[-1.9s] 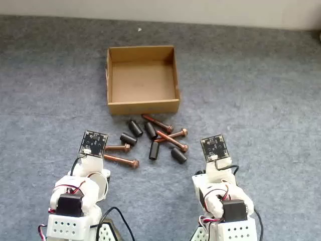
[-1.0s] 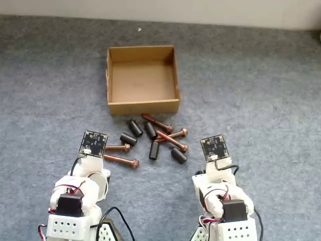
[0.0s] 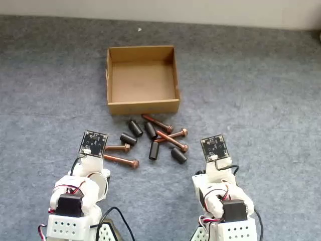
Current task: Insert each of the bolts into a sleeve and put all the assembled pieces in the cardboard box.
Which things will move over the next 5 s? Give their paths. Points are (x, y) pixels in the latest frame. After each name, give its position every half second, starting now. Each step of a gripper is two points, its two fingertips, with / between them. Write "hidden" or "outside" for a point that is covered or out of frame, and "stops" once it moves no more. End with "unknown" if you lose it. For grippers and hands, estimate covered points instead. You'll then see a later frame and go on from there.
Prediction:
left gripper: (94, 167)/(98, 169) (89, 161)/(94, 163) (88, 160)/(93, 162) (88, 160)/(93, 162) (88, 160)/(93, 162) (87, 155)/(95, 159) (93, 149)/(103, 157) (107, 147)/(114, 160) (117, 151)/(120, 163) (125, 154)/(125, 164) (123, 146)/(125, 152)
right gripper: (202, 170)/(206, 169) (208, 158)/(213, 156) (195, 153)/(204, 148) (176, 158)/(188, 150) (173, 159)/(183, 152) (178, 155)/(187, 150) (190, 149)/(199, 145) (203, 143)/(213, 142) (206, 142)/(216, 141) (208, 141)/(218, 141) (204, 141)/(215, 141)

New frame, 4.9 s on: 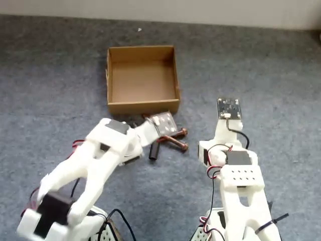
black sleeve: hidden (197, 131) (167, 133) (143, 136) (142, 139) (142, 138) (144, 135) (162, 138) (162, 114) (156, 78) hidden
copper bolt: hidden hidden hidden (123, 107) (134, 117) (139, 123) (144, 130) (163, 136) (161, 111) (156, 73) (156, 76)
left gripper: (125, 152)/(127, 158) (113, 122)/(120, 125) (114, 108)/(124, 110) (116, 100)/(129, 100) (126, 108)/(139, 110) (131, 114)/(146, 118) (125, 119)/(147, 125) (95, 117)/(118, 121) (76, 146)/(90, 148) stops
right gripper: (208, 144)/(218, 144) (191, 133)/(203, 131) (160, 135)/(173, 128) (135, 138)/(148, 127) (135, 144)/(145, 130) (136, 143)/(147, 130) (139, 140)/(150, 128) (153, 137)/(168, 130) (154, 117)/(168, 112) (150, 79)/(163, 75) (150, 99)/(164, 96)

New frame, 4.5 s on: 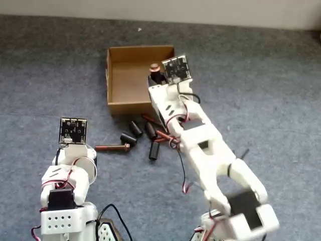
black sleeve: (156, 78) hidden hidden hidden (161, 87) stops
copper bolt: (156, 73) (156, 76) (155, 79) (155, 82) stops
left gripper: (76, 147)/(90, 149) (76, 147)/(90, 149) (76, 147)/(90, 149) (76, 147)/(90, 149) (76, 147)/(90, 149) (76, 147)/(90, 149) (78, 146)/(91, 149) (87, 138)/(101, 147) (105, 139)/(113, 152) (115, 140)/(119, 153) (119, 139)/(122, 151)
right gripper: (150, 79)/(163, 75) (150, 99)/(164, 96) (150, 120)/(164, 118) (148, 140)/(164, 138) (147, 151)/(162, 150) (149, 158)/(160, 157) (168, 150)/(178, 148) (191, 146)/(202, 146) (200, 143)/(211, 144) stops

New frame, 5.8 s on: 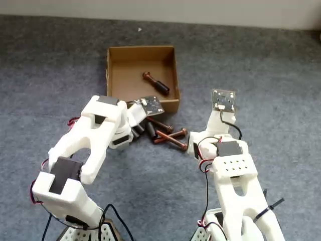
black sleeve: hidden hidden hidden (199, 129) (162, 134) (145, 142) (140, 142) (140, 140) (140, 137) (147, 134) (164, 134)
copper bolt: hidden hidden hidden (113, 114) (123, 106) (132, 120) (131, 123) (134, 127) (137, 131) (147, 132) (164, 131)
left gripper: (119, 137)/(121, 143) (116, 128)/(120, 133) (113, 119)/(118, 123) (109, 110)/(117, 113) (116, 98)/(129, 101) (125, 111)/(138, 115) (123, 113)/(136, 116) (126, 114)/(142, 119) (129, 115)/(148, 122) (120, 115)/(142, 121) (92, 130)/(110, 134)
right gripper: (202, 144)/(212, 145) (198, 139)/(209, 139) (194, 134)/(206, 133) (191, 129)/(204, 127) (151, 126)/(168, 128) (137, 145)/(148, 134) (134, 148)/(142, 132) (135, 145)/(144, 129) (135, 143)/(147, 127) (142, 137)/(155, 123) (157, 133)/(170, 124)

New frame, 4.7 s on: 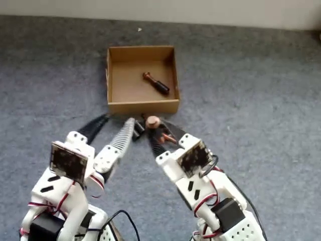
black sleeve: (155, 133) (170, 134) (156, 105) (144, 82) (149, 90) hidden (152, 95) hidden hidden (152, 95) (152, 95)
copper bolt: (155, 130) (170, 132) (156, 103) (143, 80) (148, 88) hidden (150, 90) (150, 90) hidden (150, 90) (150, 90)
black sleeve: (150, 131) (150, 131) (150, 131) (150, 131) (150, 131) hidden hidden hidden hidden (191, 134) (214, 140)
copper bolt: (172, 141) (172, 141) (172, 141) (172, 141) (172, 141) hidden hidden (171, 143) (169, 147) stops
left gripper: (109, 115)/(132, 118) (81, 140)/(95, 144) (79, 145)/(92, 148) (79, 147)/(92, 150) (79, 147)/(92, 150) (79, 147)/(92, 150) (79, 147)/(92, 150) (79, 147)/(92, 150) (80, 147)/(93, 150) (82, 144)/(95, 149) (90, 132)/(106, 144)
right gripper: (149, 134)/(161, 121) (162, 132)/(175, 126) (149, 104)/(162, 99) (137, 81)/(150, 77) (141, 89)/(157, 82) (144, 120)/(159, 113) (144, 132)/(158, 124) (146, 135)/(156, 129) (146, 126)/(156, 121) (178, 132)/(189, 129) (209, 141)/(220, 140)

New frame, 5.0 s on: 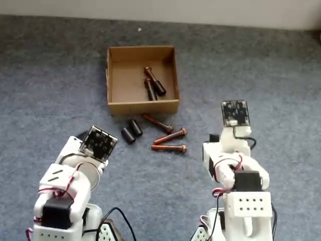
black sleeve: (214, 140) (237, 135) (240, 135) (240, 135) (240, 135) (240, 136) (231, 133) (198, 129) (160, 136) (143, 141) (141, 144)
copper bolt: (169, 148) (169, 148) (169, 148) (169, 148) (169, 148) hidden hidden hidden (121, 111) (124, 114) (132, 122)
left gripper: (90, 132)/(106, 144) (126, 132)/(137, 149) (158, 138)/(163, 152) (169, 141)/(171, 153) (173, 143)/(174, 152) (165, 140)/(167, 145) (143, 129)/(149, 133) (123, 114)/(133, 118) (113, 104)/(126, 106) (116, 107)/(129, 108) (124, 113)/(137, 114)
right gripper: (209, 141)/(220, 140) (229, 135)/(242, 138) (232, 135)/(245, 139) (232, 135)/(245, 139) (232, 135)/(245, 139) (232, 136)/(245, 140) (223, 132)/(236, 135) (190, 131)/(204, 127) (152, 141)/(166, 131) (137, 146)/(148, 134) (136, 152)/(144, 136)

